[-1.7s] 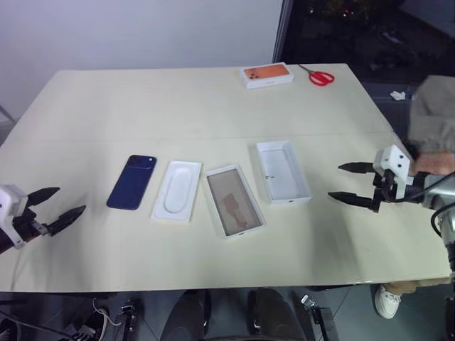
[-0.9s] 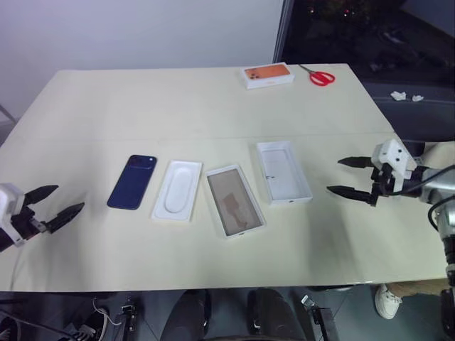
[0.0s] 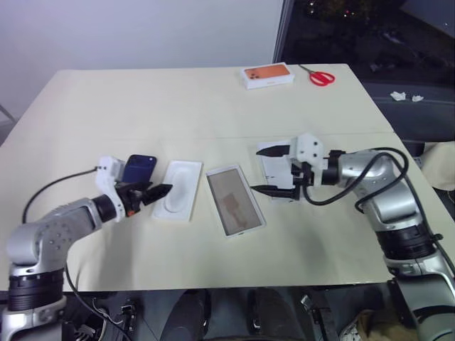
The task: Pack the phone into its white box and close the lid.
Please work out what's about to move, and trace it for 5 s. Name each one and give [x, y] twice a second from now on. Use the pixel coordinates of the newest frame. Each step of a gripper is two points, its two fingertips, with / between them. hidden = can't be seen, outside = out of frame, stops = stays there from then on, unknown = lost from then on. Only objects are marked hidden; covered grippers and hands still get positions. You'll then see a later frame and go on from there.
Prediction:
white insert tray: [177, 190] [180, 191] [183, 191] [184, 190] [175, 183] [176, 183] [178, 181] [185, 169] [196, 168] [207, 174] [213, 176]
white box base with brown interior: [235, 201] [235, 201] [236, 201] [237, 201] [239, 200] [238, 200] [234, 197] [221, 183] [215, 178] stops
left gripper: [153, 183]/[173, 185] [161, 184]/[173, 187] [170, 186]/[173, 189] [175, 186]/[172, 190] [164, 181]/[162, 184] [165, 180]/[163, 183] [168, 177]/[165, 180] [174, 166]/[172, 169] [185, 165]/[182, 168] [196, 170]/[194, 173] [202, 169]/[201, 172]
right gripper: [256, 153]/[250, 188] [254, 153]/[248, 187] [252, 152]/[245, 186] [251, 155]/[244, 189] [255, 191]/[255, 225] [247, 212]/[247, 230] [236, 225]/[236, 230] [217, 204]/[216, 218] [225, 181]/[223, 198] [242, 168]/[237, 183] [240, 168]/[235, 184]

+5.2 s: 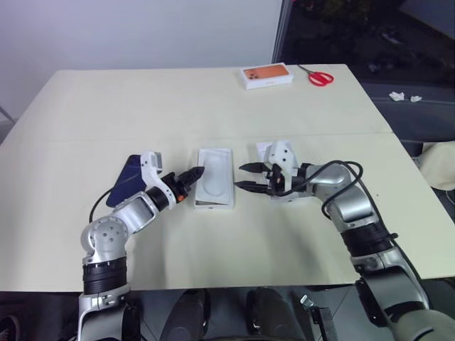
left gripper: [204, 167]/[203, 170] [190, 163]/[198, 163] [190, 163]/[199, 165] [191, 163]/[199, 166] [181, 167]/[191, 170] [161, 170]/[178, 176] [149, 170]/[172, 175] [134, 165]/[155, 170] [112, 170]/[132, 173] [115, 170]/[121, 171] [126, 173]/[131, 175]
right gripper: [239, 168]/[234, 183] [219, 168]/[216, 177] [214, 180]/[213, 186] [210, 190]/[210, 193] [243, 163]/[243, 165] [250, 168]/[250, 170] [246, 172]/[246, 173] [227, 168]/[227, 170] [209, 171]/[209, 173] [171, 174]/[171, 176] [168, 186]/[168, 189]

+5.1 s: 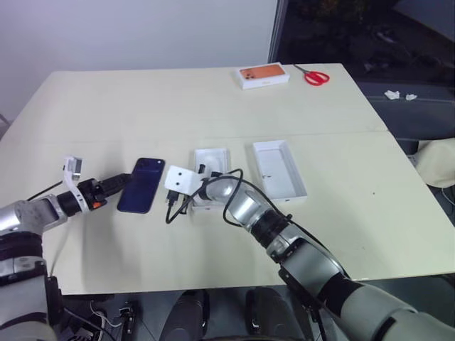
dark blue phone: [141, 185] [152, 187] [155, 188] [156, 190] [161, 188] [166, 186] [163, 189] [160, 190] stops
left gripper: [128, 174]/[133, 176] [141, 177]/[146, 178] [143, 175]/[146, 179] [151, 180]/[148, 184] [156, 177]/[154, 182] [155, 173]/[154, 178] [156, 179]/[152, 185] [160, 183]/[152, 190] [162, 182]/[156, 189] [165, 181]/[160, 188] [165, 186]/[162, 193]
right gripper: [168, 188]/[168, 191] [168, 188]/[168, 191] [169, 188]/[169, 190] [170, 188]/[170, 190] [175, 186]/[175, 189] [179, 184]/[179, 187] [176, 185]/[176, 188] [174, 187]/[174, 190] [173, 189]/[173, 191] stops

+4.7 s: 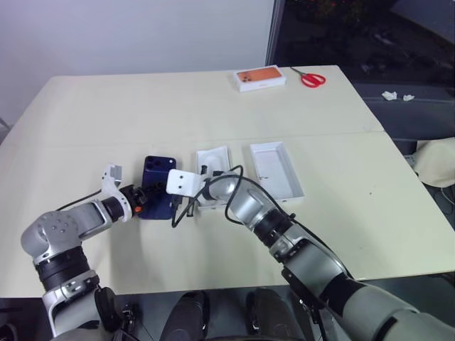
white insert tray: [214, 175] [214, 176] [214, 176] [215, 178] [216, 178] [216, 178] [216, 177] [216, 177] [218, 178] [219, 180] [219, 189]
white box base with brown interior: [214, 178] [214, 178] [214, 178] [215, 179] [216, 180] [216, 179] [216, 179] [216, 179] [218, 180] [219, 181] [219, 190]
left gripper: [166, 183]/[161, 190] [165, 188]/[162, 194] [165, 193]/[162, 198] [167, 193]/[164, 197] [163, 190]/[160, 194] [160, 188]/[158, 192] [161, 188]/[159, 192] [161, 188]/[159, 192] [159, 188]/[157, 192] [162, 189]/[160, 192] [161, 185]/[159, 189]
right gripper: [172, 190]/[172, 193] [172, 191]/[172, 194] [172, 192]/[172, 195] [172, 191]/[172, 193] [181, 178]/[181, 180] [194, 176]/[193, 184] [206, 187]/[205, 203] [214, 195]/[213, 215] [215, 198]/[215, 213] [215, 201]/[214, 214] [216, 211]/[215, 222]

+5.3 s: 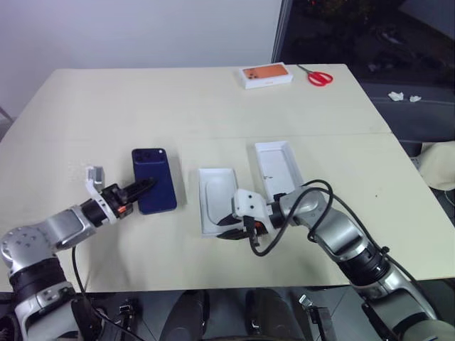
dark blue phone: [154, 180] [159, 180] [167, 179] [195, 178] [229, 184] [237, 192] [240, 194] [244, 195] stops
white insert tray: [220, 200] [229, 198] [241, 197] stops
white box base with brown interior: [220, 202] [229, 199] [241, 198] stops
left gripper: [156, 179]/[154, 183] [161, 178]/[159, 182] [170, 178]/[168, 182] [197, 177]/[195, 181] [230, 184]/[228, 188] [237, 190]/[234, 193] [236, 187]/[233, 192] [236, 185]/[232, 190] [216, 182]/[217, 185] [203, 183]/[206, 186] [205, 191]/[207, 193]
right gripper: [217, 224]/[217, 237] [226, 222]/[225, 234] [237, 209]/[236, 229] [253, 185]/[247, 216] [277, 175]/[268, 202] [280, 174]/[270, 202] [278, 173]/[267, 200] [275, 171]/[264, 199] [271, 168]/[260, 194] [264, 177]/[258, 194] [263, 197]/[262, 199]

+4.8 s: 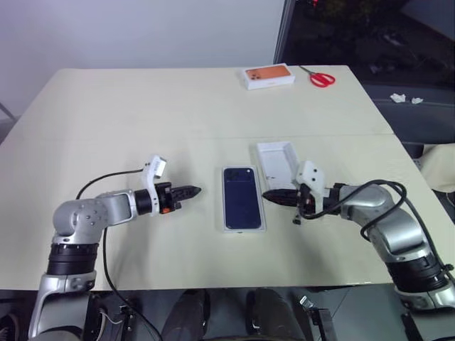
white box lid: [282, 173] [284, 173] [285, 173] [287, 173] [285, 170] [282, 166] [282, 164] [282, 164] [283, 164] [291, 165] [296, 165]
left gripper: [200, 188]/[202, 190] [213, 196]/[215, 198] [225, 200]/[226, 202] [227, 199]/[229, 201] [220, 196]/[225, 199] [206, 189]/[218, 195] [198, 183]/[213, 190] [197, 181]/[213, 187] stops
right gripper: [262, 194]/[262, 196] [264, 201]/[264, 203] [268, 205]/[267, 207] [270, 206]/[269, 208] [276, 198]/[274, 205] [283, 177]/[274, 196] [283, 151]/[264, 170] [274, 146]/[254, 154] [272, 153]/[257, 157] [283, 158]/[267, 162] [288, 162]/[270, 167]

